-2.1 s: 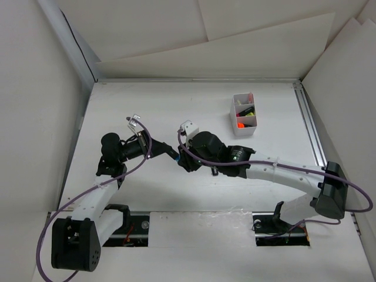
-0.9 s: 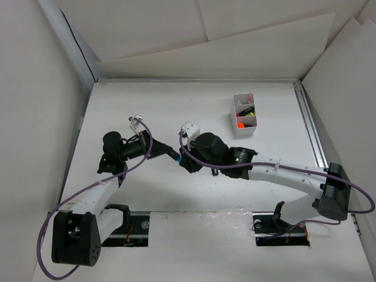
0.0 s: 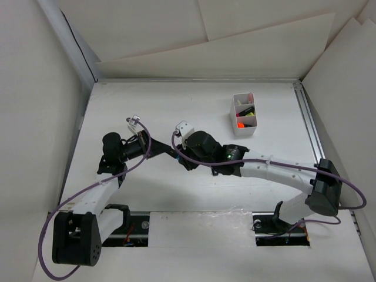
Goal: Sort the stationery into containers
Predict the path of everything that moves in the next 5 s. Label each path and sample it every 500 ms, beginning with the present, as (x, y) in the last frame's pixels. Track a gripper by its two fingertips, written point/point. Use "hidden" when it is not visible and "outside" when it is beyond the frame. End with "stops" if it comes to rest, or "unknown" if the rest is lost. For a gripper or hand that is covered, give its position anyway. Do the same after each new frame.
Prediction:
black highlighter with blue cap: (172, 153) (172, 152) (171, 150) (173, 154) (179, 164) (180, 157) stops
left gripper: (171, 147)/(169, 151) (171, 146)/(169, 150) (170, 145)/(168, 149) (171, 149)/(169, 153) (176, 157)/(173, 161) (176, 151)/(173, 155) (176, 150)/(174, 155) stops
right gripper: (178, 161)/(181, 155) (179, 160)/(182, 155) (177, 159)/(179, 153) (179, 155)/(176, 144) (185, 149)/(172, 131) (196, 162)/(183, 147) (198, 151)/(186, 139) (189, 154)/(179, 146) (181, 156)/(177, 151) (178, 158)/(175, 153) (178, 157)/(175, 153)

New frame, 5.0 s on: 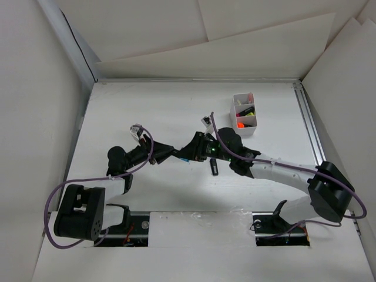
black highlighter with blue cap: (179, 155) (210, 132) (246, 120) (250, 122) (251, 124) (249, 124) (246, 125) hidden (246, 125) stops
left gripper: (174, 147)/(172, 154) (173, 143)/(173, 146) (178, 147)/(178, 149) (178, 147)/(178, 150) (178, 148)/(178, 151) (178, 149)/(178, 152) (177, 150)/(177, 152) (180, 154)/(179, 157) (189, 163)/(188, 166) stops
right gripper: (178, 157)/(175, 153) (211, 136)/(213, 130) (243, 121)/(241, 115) (250, 124)/(248, 119) (252, 125)/(249, 120) (252, 121)/(246, 118) (246, 120)/(236, 118) (231, 139)/(225, 136) (219, 168)/(216, 162) (215, 169)/(213, 161) (212, 170)/(210, 161)

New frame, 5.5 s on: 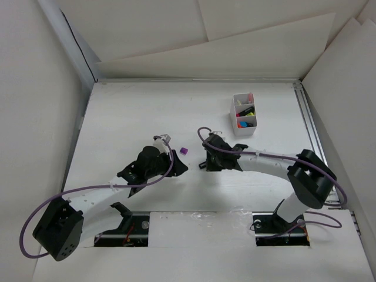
black highlighter with purple tip: (209, 163) (209, 161) (209, 160) (209, 159) (209, 156) (204, 156) (197, 156) (190, 165) (184, 167) (181, 163) (179, 158)
left gripper: (188, 167)/(187, 170) (188, 165)/(188, 167) (190, 162)/(189, 164) (192, 159)/(192, 162) (191, 158)/(190, 160) (190, 155)/(189, 157) (193, 153)/(192, 156) (185, 155)/(183, 159) (186, 161)/(185, 165) (186, 161)/(185, 166) (183, 156)/(181, 162)
right gripper: (208, 170)/(207, 160) (204, 166)/(199, 157) (208, 160)/(202, 154) (210, 159)/(207, 151) (207, 162)/(206, 152) (205, 162)/(205, 153) (199, 164)/(201, 156) (194, 172)/(197, 165) (189, 174)/(192, 167) (190, 171)/(189, 164) (200, 169)/(190, 163)

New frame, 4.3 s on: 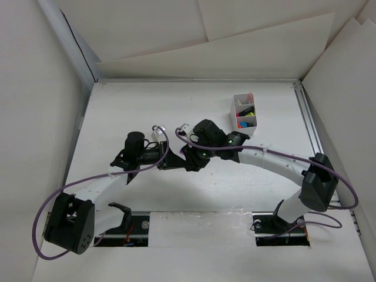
black highlighter with purple tip: (182, 164) (179, 160) (170, 150) (158, 138) (157, 137) (159, 138) (160, 139) (161, 139) (161, 139) (161, 140) (164, 142)
purple highlighter cap: (184, 151) (184, 151) (184, 151) (184, 151) (185, 150) (186, 150) (187, 149) (187, 149) (190, 150) (198, 154) (199, 154)
left gripper: (187, 162)/(186, 167) (184, 158)/(182, 163) (175, 149)/(173, 154) (163, 137)/(161, 142) (162, 136)/(160, 141) (163, 137)/(161, 142) (164, 138)/(163, 143) (165, 138)/(163, 143) (165, 139)/(163, 143) (165, 139)/(164, 144) (168, 142)/(166, 146)
right gripper: (187, 171)/(189, 164) (197, 170)/(190, 163) (196, 164)/(188, 157) (188, 156)/(187, 149) (192, 152)/(190, 147) (197, 150)/(194, 146) (203, 148)/(198, 145) (195, 147)/(188, 145) (192, 149)/(182, 148) (202, 153)/(193, 151) (206, 148)/(199, 145)

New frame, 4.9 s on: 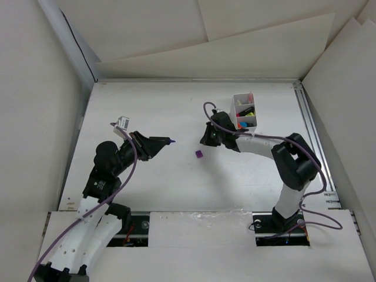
black highlighter with purple tip: (162, 140) (171, 148) (179, 156) (178, 155) stops
purple highlighter cap: (199, 154) (197, 155) (195, 156) (195, 155) (188, 151) hidden hidden (187, 146) (186, 145) stops
left gripper: (166, 140)/(164, 145) (173, 147)/(171, 152) (180, 155)/(178, 160) stops
right gripper: (207, 146)/(200, 142) (203, 156)/(197, 153) (200, 166)/(195, 163) (204, 163)/(199, 161) (193, 157)/(190, 154) (188, 154)/(183, 152) (187, 150)/(182, 149) (191, 148)/(187, 143) (191, 151)/(187, 143) (188, 150)/(184, 143) (187, 150)/(183, 143)

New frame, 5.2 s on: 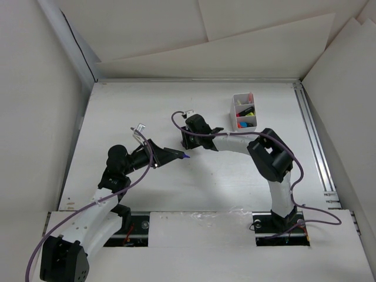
black highlighter with purple tip: (177, 153) (178, 155) (178, 156) (179, 157) (180, 158) stops
purple highlighter cap: (184, 143) (185, 147) (186, 150) (187, 154) (188, 158) (189, 162) (190, 165) (191, 169) (192, 170) (190, 172) (186, 176)
left gripper: (179, 153)/(177, 158) (180, 155)/(178, 159) (181, 156)/(179, 161) (182, 157)/(179, 162) (183, 159)/(180, 163) (184, 160)/(181, 164) (185, 161)/(182, 166) (186, 163)/(183, 167) (186, 162)/(183, 166) (184, 161)/(182, 165) (181, 161)/(180, 166)
right gripper: (187, 149)/(183, 143) (188, 153)/(185, 146) (189, 156)/(186, 150) (189, 160)/(188, 154) (190, 163)/(190, 157) (191, 166)/(192, 161) (192, 170)/(194, 164) (193, 173)/(195, 168) (194, 175)/(197, 170) (193, 175)/(195, 171) (190, 179)/(191, 175)

